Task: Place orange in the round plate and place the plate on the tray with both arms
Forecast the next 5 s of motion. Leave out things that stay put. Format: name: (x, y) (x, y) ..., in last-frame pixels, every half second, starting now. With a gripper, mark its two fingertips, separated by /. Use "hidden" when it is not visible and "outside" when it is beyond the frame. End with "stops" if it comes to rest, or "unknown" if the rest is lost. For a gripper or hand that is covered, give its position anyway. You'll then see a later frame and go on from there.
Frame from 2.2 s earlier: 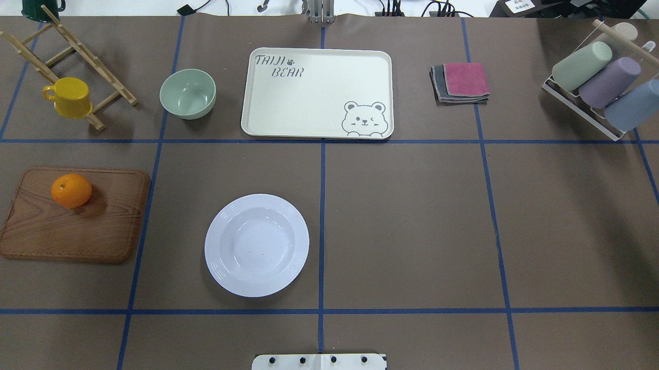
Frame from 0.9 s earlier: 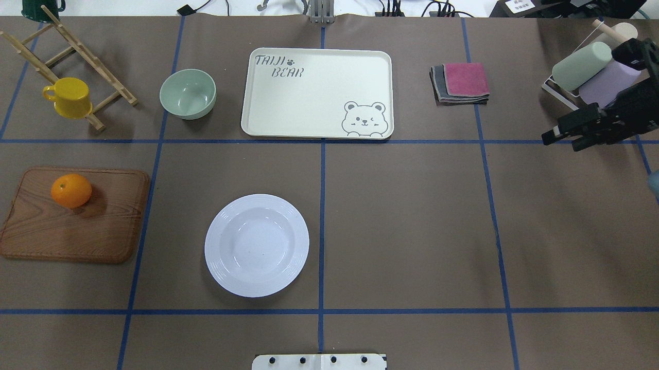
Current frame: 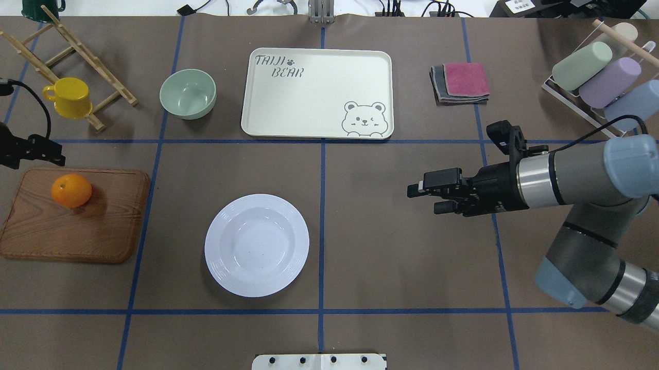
orange: (71, 190) (71, 190) (71, 191) (72, 191) (72, 192) (72, 192) (71, 193) (73, 191) (83, 185) (128, 175) (186, 199)
robot's left gripper: (17, 163)/(60, 161) (35, 171)/(76, 169) (55, 177)/(93, 174) (55, 179)/(94, 176) (56, 178)/(94, 176) (48, 182)/(86, 181) (47, 185)/(85, 184) (52, 186)/(86, 184) (67, 178)/(97, 175) (117, 168)/(148, 161) (186, 189)/(216, 181)
robot's right gripper: (408, 191)/(433, 207) (374, 210)/(399, 227) (366, 220)/(391, 236) (363, 224)/(388, 239) (357, 232)/(382, 246) (354, 237)/(380, 251) (354, 238)/(380, 251) (354, 238)/(379, 252) (340, 241)/(366, 254) (312, 247)/(340, 259) (308, 236)/(335, 247)

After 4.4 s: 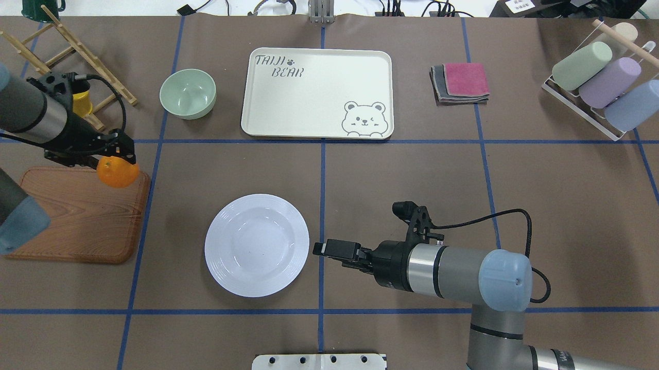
orange: (117, 171) (175, 195) (233, 220) (241, 230) (243, 234) (239, 235) (227, 233) (220, 228) (234, 152) (266, 80) (304, 64)
white round plate: (256, 245) (256, 245) (256, 245) (256, 245) (256, 245) (252, 245) (240, 243) (233, 236) (245, 162) (274, 90) (308, 72)
robot's left gripper: (103, 166)/(134, 161) (178, 185)/(208, 177) (219, 215)/(249, 207) (220, 223)/(259, 213) (210, 220)/(251, 210) (199, 215)/(241, 205) (186, 206)/(227, 196) (156, 185)/(198, 177) (81, 146)/(124, 149) (52, 130)/(95, 138) (50, 129)/(94, 138)
robot's right gripper: (313, 247)/(340, 260) (311, 237)/(339, 248) (300, 228)/(328, 239) (288, 219)/(316, 231) (277, 217)/(306, 229) (272, 222)/(297, 232) (271, 224)/(277, 227) (269, 218)/(270, 219) (285, 158)/(285, 159) (316, 92)/(316, 94) (339, 82)/(339, 83)

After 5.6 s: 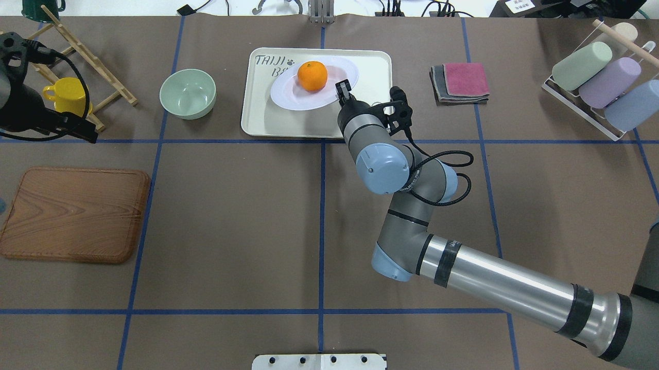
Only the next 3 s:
white round plate: (314, 83) (314, 90) (314, 95) stops
robot's left gripper: (50, 129)/(93, 138) (50, 130)/(93, 138) (47, 128)/(91, 136) (36, 131)/(79, 141) outside/(36, 144) outside outside
robot's right gripper: (341, 92)/(342, 94) (341, 103)/(342, 105) (333, 106)/(348, 122) (357, 108)/(392, 120) (434, 86)/(472, 91) (575, 116)/(614, 112) outside

